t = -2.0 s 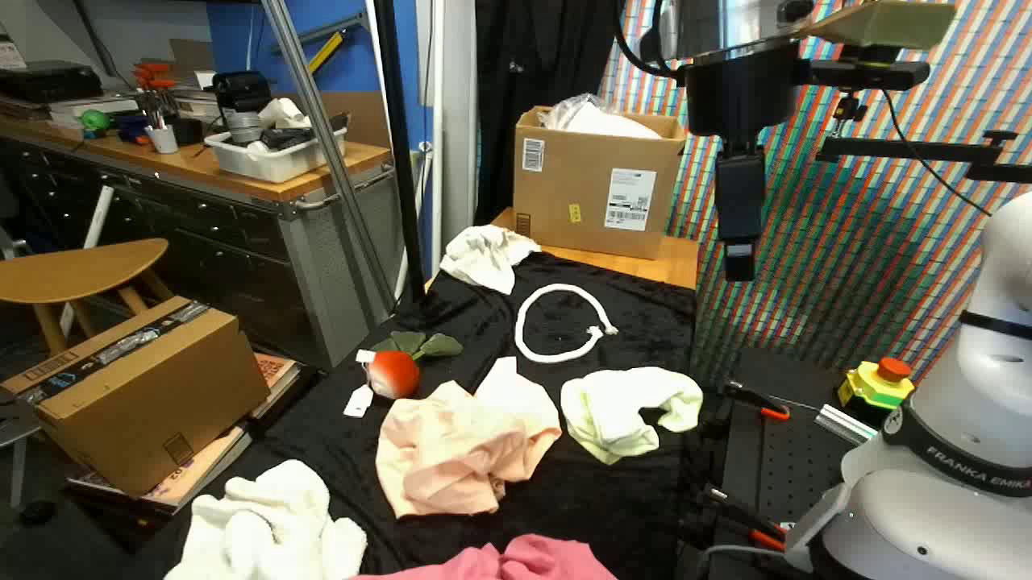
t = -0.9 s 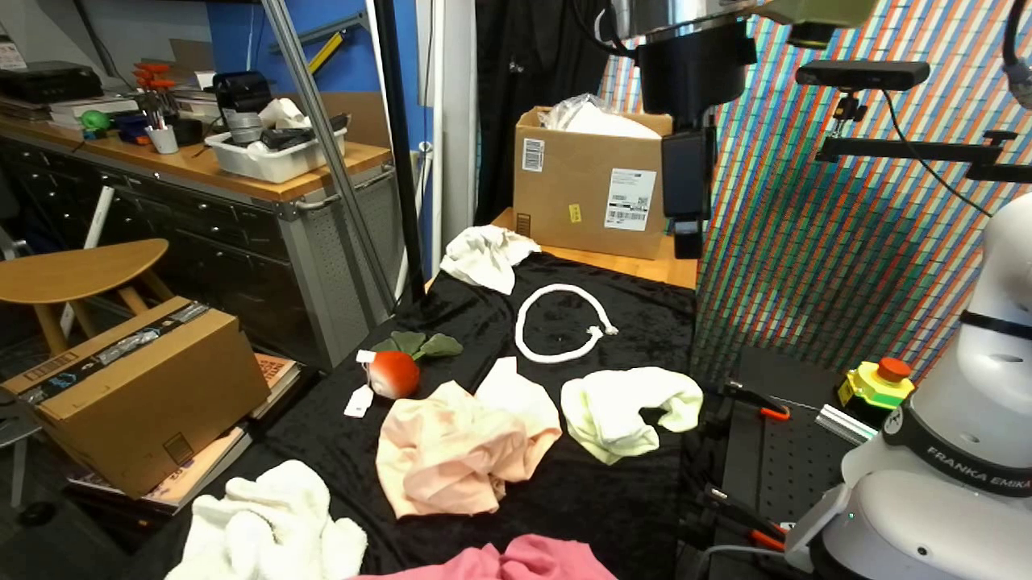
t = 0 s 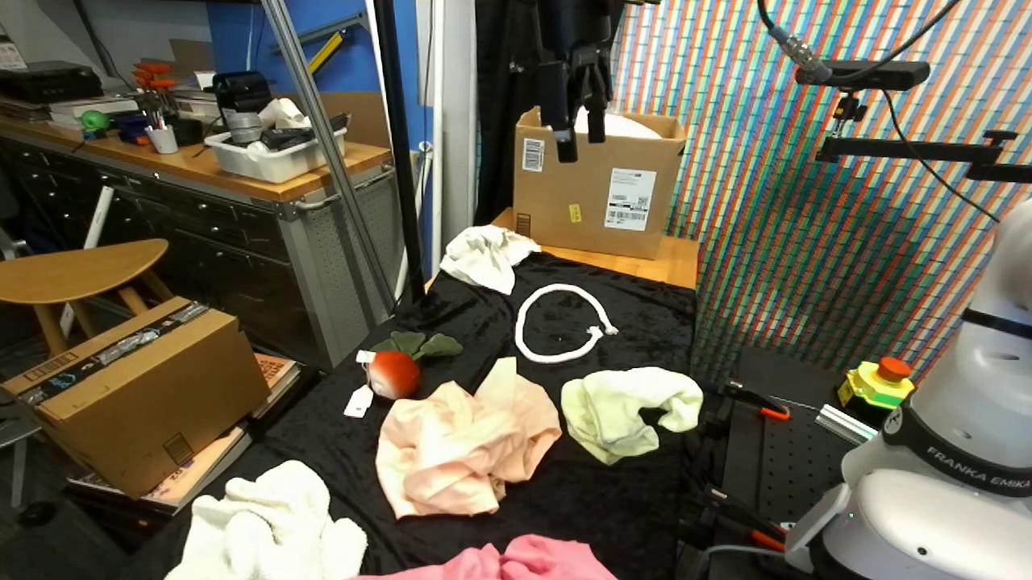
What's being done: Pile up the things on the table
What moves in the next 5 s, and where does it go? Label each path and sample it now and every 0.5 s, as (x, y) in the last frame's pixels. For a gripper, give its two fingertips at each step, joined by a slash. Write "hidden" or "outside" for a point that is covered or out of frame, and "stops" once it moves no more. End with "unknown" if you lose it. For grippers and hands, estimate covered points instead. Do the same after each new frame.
gripper: (597, 141)/(571, 160) (566, 147)/(539, 162) (551, 181)/(523, 198) (548, 202)/(520, 218) (533, 209)/(505, 224) (521, 229)/(494, 244) (517, 238)/(489, 253) (508, 239)/(479, 252) (506, 238)/(475, 249) (514, 246)/(483, 258) (517, 249)/(486, 261)

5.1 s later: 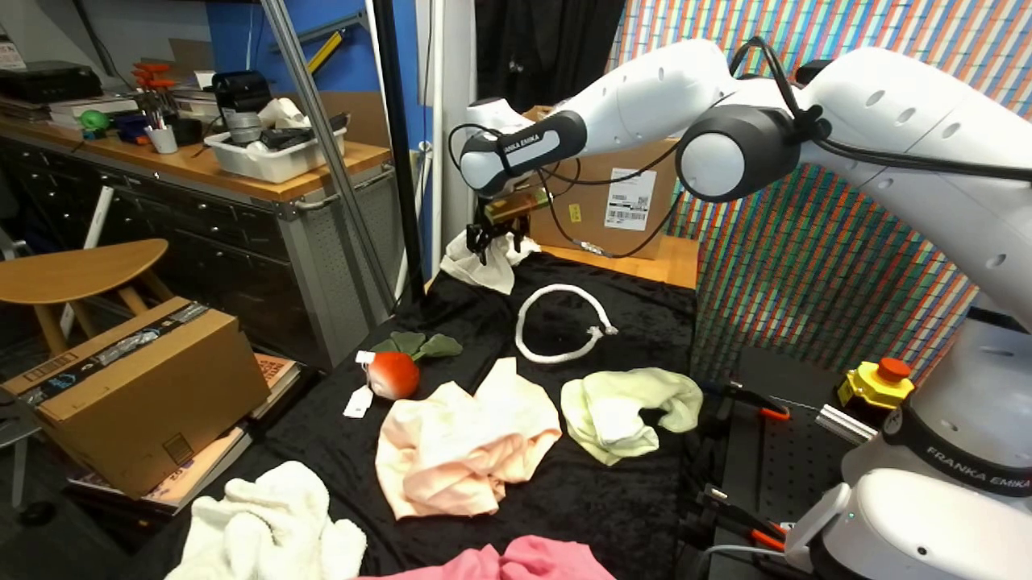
thin white cloth: (487, 258) (487, 258) (487, 258) (487, 258) (487, 259) (486, 260) (484, 261) (493, 257) (510, 251) (538, 226) (576, 210)
gripper: (518, 250)/(487, 262) (512, 264)/(481, 275) (504, 262)/(474, 272) (500, 267)/(479, 274) (491, 270)/(488, 271) (480, 274)/(478, 275) (466, 253)/(464, 254) (487, 246)/(487, 247) (517, 217)/(518, 217) (547, 162)/(548, 163) (600, 91)/(602, 91)

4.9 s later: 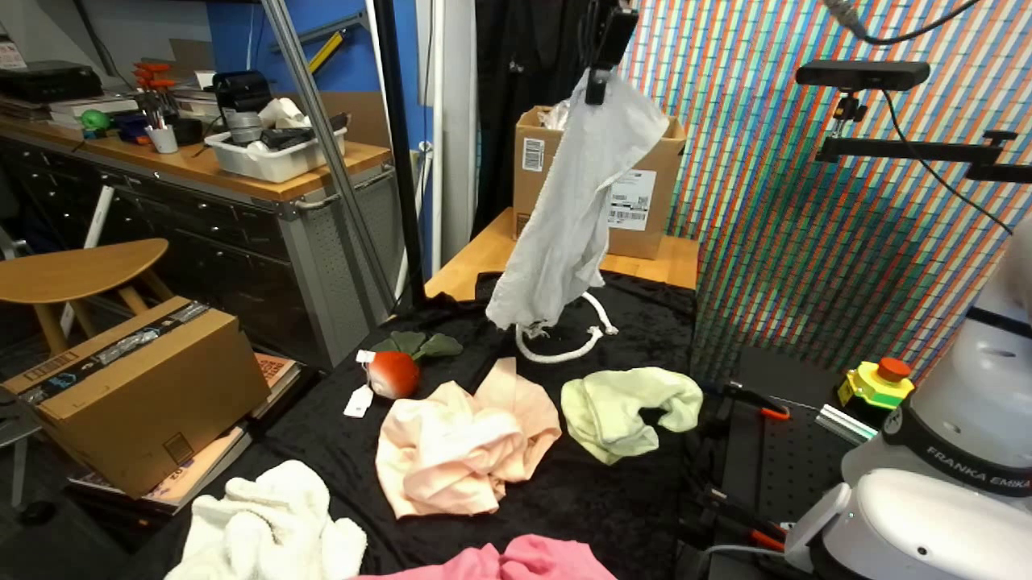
thin white cloth: (571, 213) (612, 192) (572, 218) (566, 288) (562, 331) stops
gripper: (592, 104)/(594, 104) (629, 43)/(630, 44) (588, 91)/(587, 92) (594, 112)/(588, 116) (593, 119)/(573, 138) (545, 183)/(531, 220) (488, 284)/(470, 335) (445, 336)/(420, 387) (416, 335)/(387, 379) (403, 342)/(381, 383) (407, 332)/(389, 369)

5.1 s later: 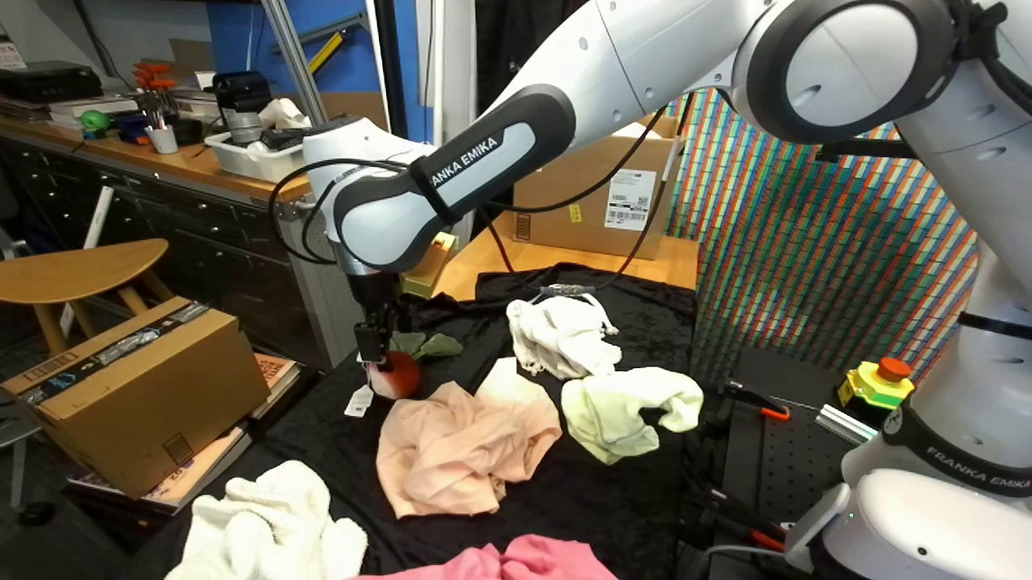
red plush radish with green leaves: (403, 364) (403, 364) (405, 364) (401, 361) (397, 358) (421, 334) (445, 311) (529, 323) (613, 335) (598, 355) (589, 364)
gripper: (406, 330)/(388, 367) (399, 343)/(380, 378) (407, 353)/(388, 388) (401, 360)/(391, 378) (393, 358)/(390, 363) (397, 328)/(394, 333) (449, 304)/(447, 309) (544, 307)/(543, 313) (612, 329)/(612, 334) (596, 350)/(594, 355) (589, 349)/(579, 368)

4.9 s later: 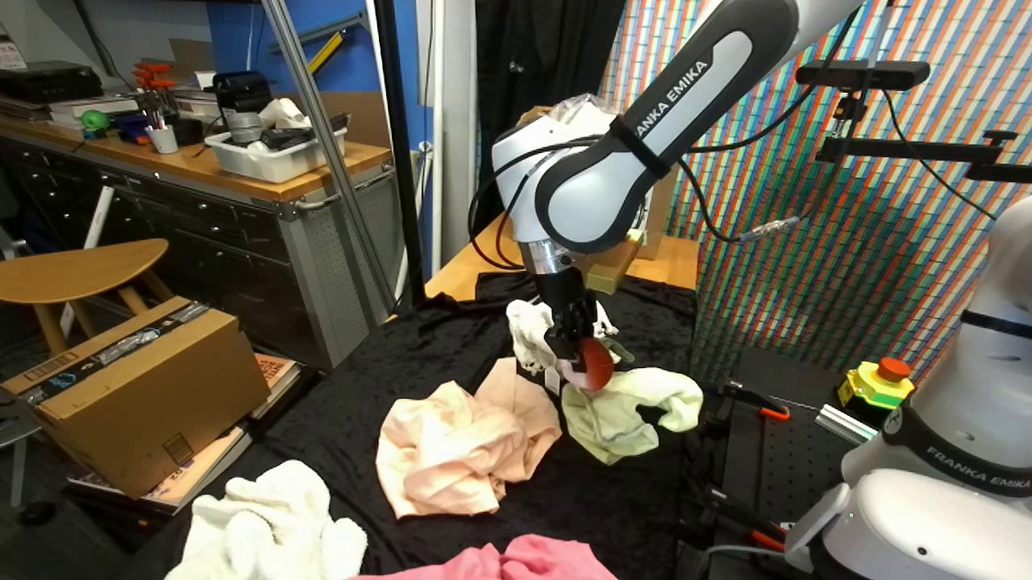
gripper: (589, 351)/(581, 368) (576, 322)/(555, 355) (529, 295)/(510, 334) (474, 326)/(459, 378) (427, 395)/(416, 461) (390, 429)/(371, 502) (352, 449)/(325, 526) (317, 484)/(282, 569) (294, 511)/outside (315, 491)/(269, 568) (318, 505)/outside

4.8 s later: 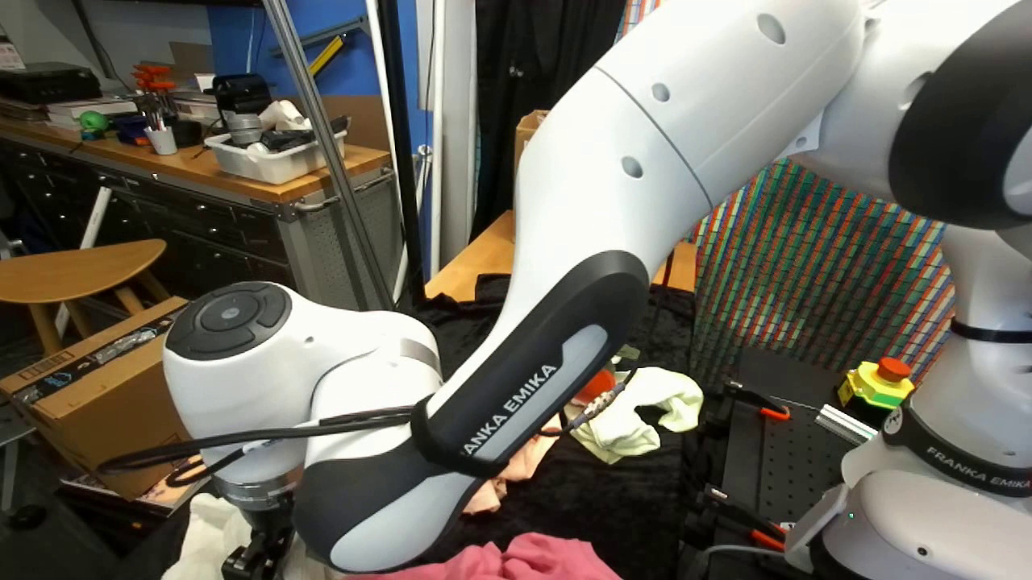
fluffy white towel: (268, 535) (266, 538) (262, 543) (254, 550) (248, 506) (298, 391) (404, 317) (497, 316) (538, 330) (536, 375) (534, 392)
gripper: (319, 497)/(275, 575) (314, 517)/outside (300, 540)/(289, 559) (283, 544)/(277, 553) (255, 480)/(248, 489) (294, 324)/(286, 330) (412, 270)/(406, 274) (509, 274)/(504, 277) (553, 288)/(547, 291) (578, 287)/(546, 304) (578, 297)/(528, 332)

